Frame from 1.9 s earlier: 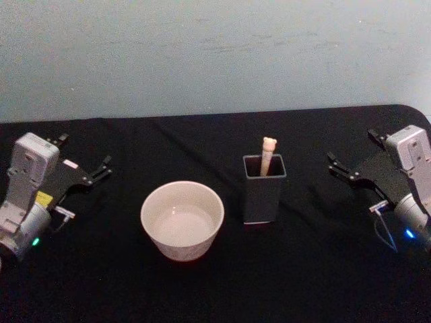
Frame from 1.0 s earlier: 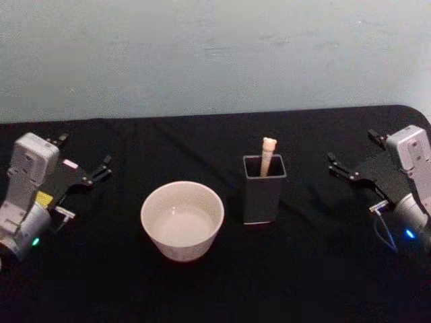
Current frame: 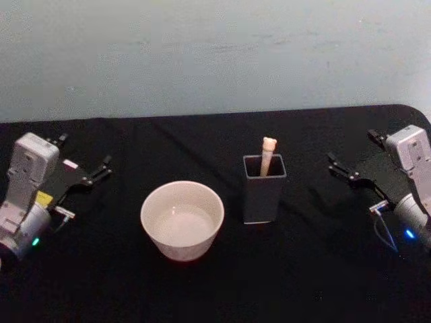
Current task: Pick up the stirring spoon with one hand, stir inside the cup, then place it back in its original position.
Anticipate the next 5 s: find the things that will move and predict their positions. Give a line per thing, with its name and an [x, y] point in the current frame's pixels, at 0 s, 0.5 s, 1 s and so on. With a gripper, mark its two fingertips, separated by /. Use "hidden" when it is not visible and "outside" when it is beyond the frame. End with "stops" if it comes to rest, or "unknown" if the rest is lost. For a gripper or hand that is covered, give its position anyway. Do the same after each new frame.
metal spoon with cream handle: [263, 175] [263, 175] [263, 175] [263, 175] [263, 175] [263, 175] [263, 175] [263, 175] [263, 175] [262, 174] [265, 159]
robot's right gripper: [333, 156]/[372, 135] [331, 154]/[370, 133] [313, 146]/[348, 124] [284, 159]/[310, 134] [264, 161]/[286, 135] [252, 160]/[274, 134] [252, 160]/[273, 134] [254, 156]/[270, 137] [260, 150]/[266, 143] [261, 149]/[266, 143] [263, 133]/[268, 127]

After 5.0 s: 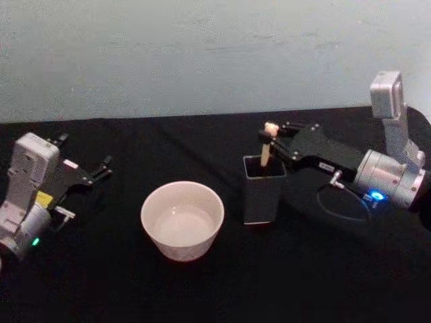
metal spoon with cream handle: [265, 159] [270, 137] [271, 113] [244, 134] [218, 154] [191, 175] [194, 183] [198, 191] [198, 201] [185, 214] [181, 199]
robot's right gripper: [263, 133]/[268, 127] [271, 109]/[277, 103] [276, 82]/[282, 75] [247, 91]/[254, 83] [210, 117]/[216, 108] [186, 152]/[192, 143] [174, 170]/[179, 161] [184, 170]/[189, 161] [195, 180]/[200, 171] [179, 194]/[184, 184] [170, 177]/[175, 167]

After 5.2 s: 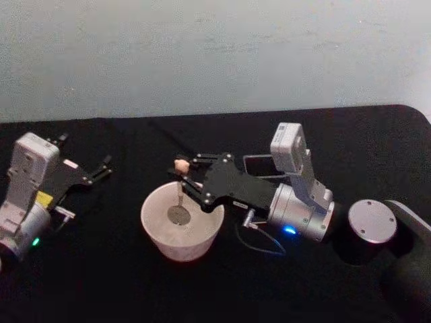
metal spoon with cream handle: [180, 192] [197, 192] [190, 193] [183, 193] [180, 196] [184, 203] [188, 209] [183, 210] [179, 195] [191, 186] [197, 197]
robot's right gripper: [174, 170]/[179, 161] [192, 170]/[198, 161] [189, 190]/[194, 180] [172, 185]/[177, 175] [178, 165]/[183, 156] [195, 165]/[201, 157] [198, 181]/[204, 172] [176, 192]/[181, 182] [171, 169]/[176, 160] [185, 161]/[190, 153] [197, 170]/[203, 162]

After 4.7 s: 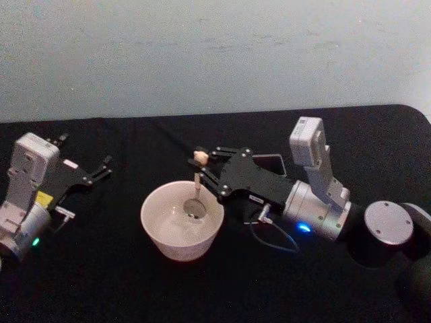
metal spoon with cream handle: [197, 185] [196, 205] [175, 210] [179, 188] [189, 180] [209, 156] [240, 130] [264, 130] [278, 136] [275, 139] [270, 153]
robot's right gripper: [193, 161]/[199, 153] [192, 181]/[197, 172] [170, 186]/[175, 177] [174, 164]/[180, 155] [184, 158]/[190, 149] [207, 132]/[213, 123] [243, 99]/[250, 89] [277, 100]/[284, 91] [283, 109]/[290, 100] [278, 110]/[285, 102] [271, 126]/[277, 118]

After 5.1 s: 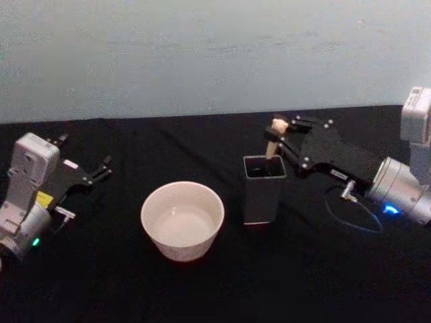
metal spoon with cream handle: [269, 156] [264, 172] [263, 180] [263, 180] [263, 178] [266, 176] stops
robot's right gripper: [270, 130]/[276, 121] [263, 146]/[268, 138] [261, 155]/[267, 147] [261, 156]/[267, 149] [256, 160]/[270, 143] [251, 168]/[276, 136] [258, 139]/[287, 107] [301, 98]/[341, 75] [298, 148]/[333, 129] [295, 158]/[330, 139] [295, 156]/[330, 138]

